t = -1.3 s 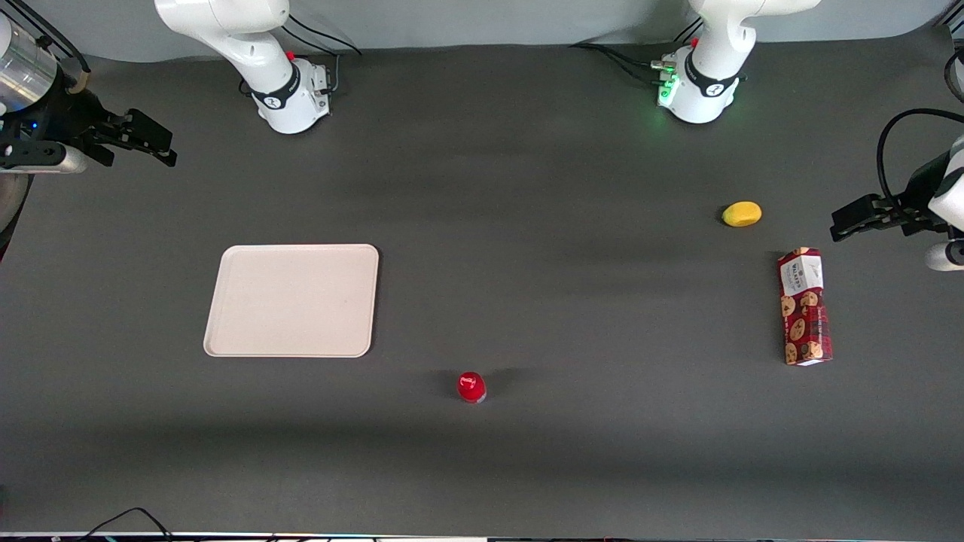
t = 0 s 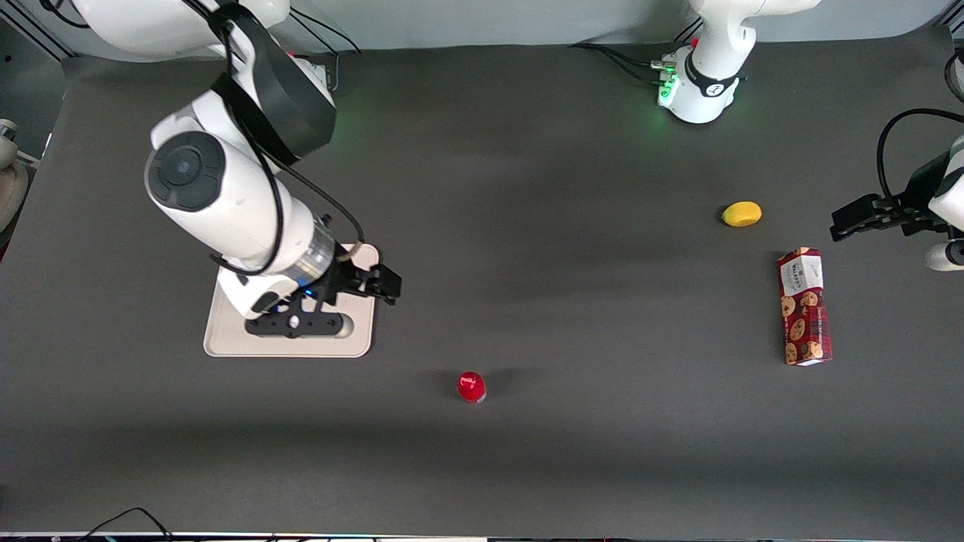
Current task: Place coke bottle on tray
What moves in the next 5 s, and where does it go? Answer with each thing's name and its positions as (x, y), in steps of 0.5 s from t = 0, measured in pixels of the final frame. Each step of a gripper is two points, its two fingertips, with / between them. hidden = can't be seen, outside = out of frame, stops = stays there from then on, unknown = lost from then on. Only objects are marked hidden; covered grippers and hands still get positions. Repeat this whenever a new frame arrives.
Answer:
red coke bottle: (471, 387) (471, 387) (471, 387) (471, 387) (471, 387) hidden hidden (329, 245) (232, 215) (185, 243) (203, 265)
gripper: (338, 299)/(391, 299) (402, 345)/(453, 346) (438, 367)/(485, 367) (438, 381)/(482, 381) (450, 385)/(480, 385) (457, 385)/(473, 385) (407, 347)/(425, 347) (306, 237)/(328, 235) (186, 213)/(207, 208) (165, 252)/(183, 247) (184, 279)/(199, 273)

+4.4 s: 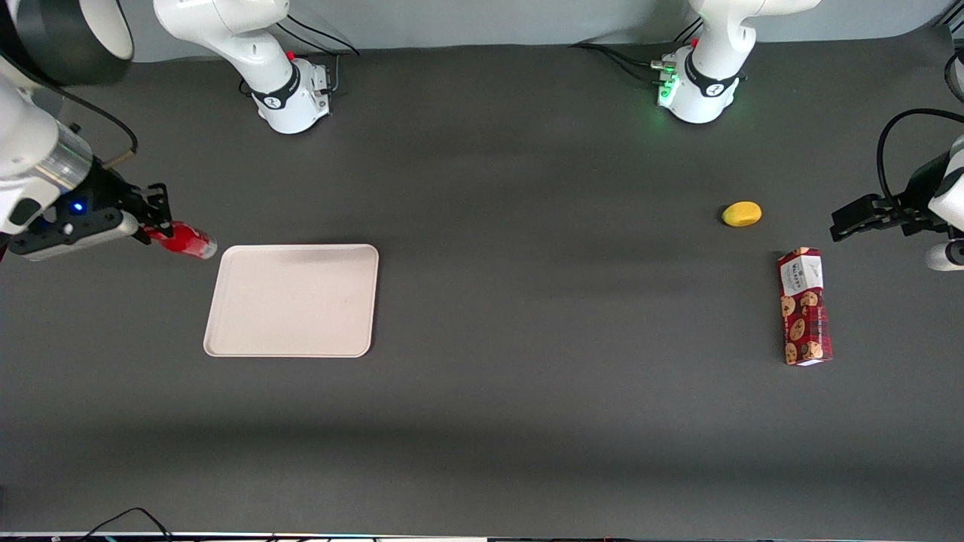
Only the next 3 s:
red coke bottle: (181, 238) (199, 260) (217, 283) (224, 292) stops
gripper: (153, 242)/(172, 236) (182, 276)/(198, 271) (191, 283)/(206, 278) (201, 289)/(217, 283) (179, 294)/(222, 277) (123, 273)/(176, 257) (81, 246)/(142, 236)

